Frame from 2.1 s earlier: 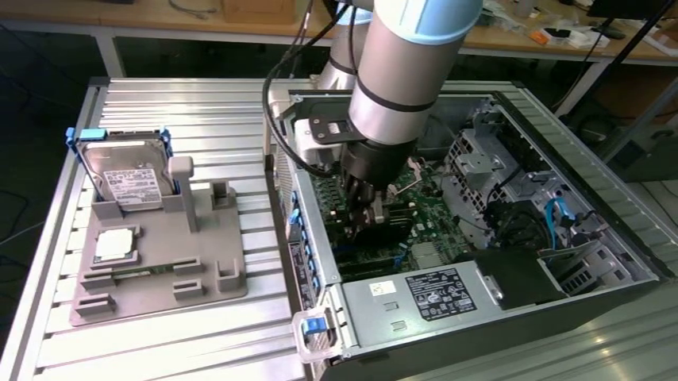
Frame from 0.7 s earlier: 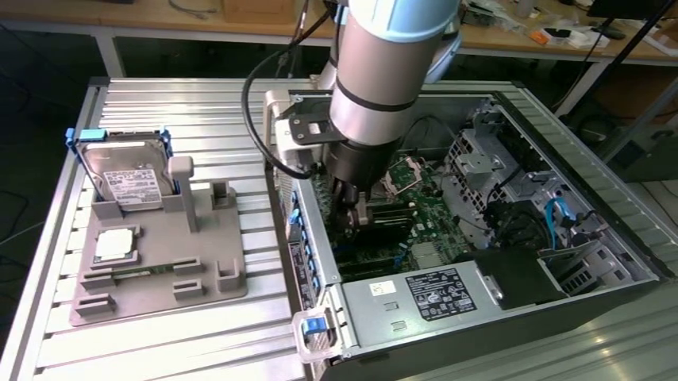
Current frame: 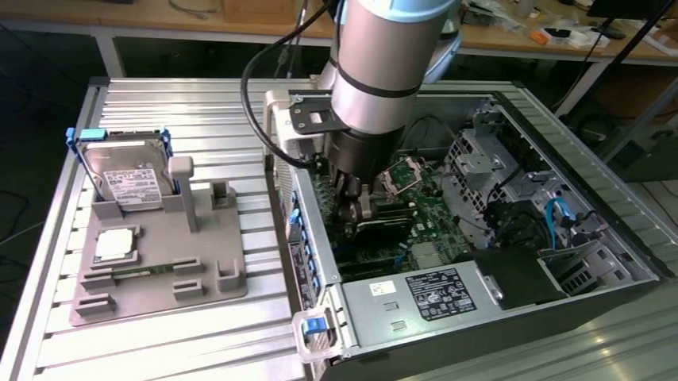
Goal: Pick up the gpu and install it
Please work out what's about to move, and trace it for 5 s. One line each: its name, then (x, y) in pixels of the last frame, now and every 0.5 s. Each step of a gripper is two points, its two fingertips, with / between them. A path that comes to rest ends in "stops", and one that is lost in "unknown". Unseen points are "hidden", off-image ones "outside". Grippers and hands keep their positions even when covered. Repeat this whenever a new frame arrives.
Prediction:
gripper: (341, 217)/(341, 217) (343, 213)/(343, 214) (345, 213)/(345, 213) (351, 211)/(351, 212) (355, 206)/(355, 207) (355, 206)/(355, 206) (354, 206)/(354, 206) (351, 206)/(351, 206) (348, 205)/(348, 206) stops

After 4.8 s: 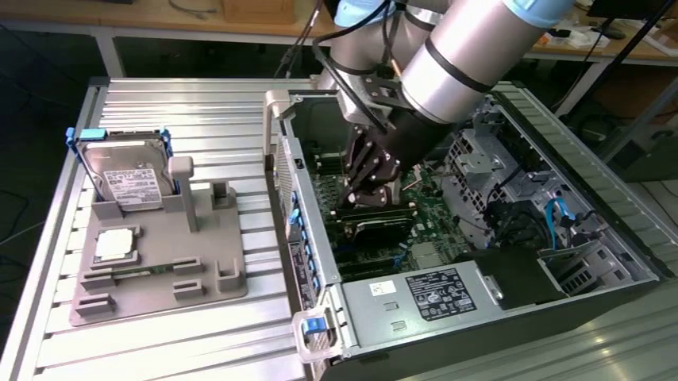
gripper: (345, 204)/(345, 204) (346, 202)/(346, 202) (348, 199)/(348, 200) (349, 201)/(349, 202) (344, 205)/(344, 205) (333, 207)/(333, 207) (327, 205)/(327, 205) (323, 201)/(323, 201) (318, 201)/(318, 201) (314, 201)/(314, 201) (313, 201)/(313, 201)

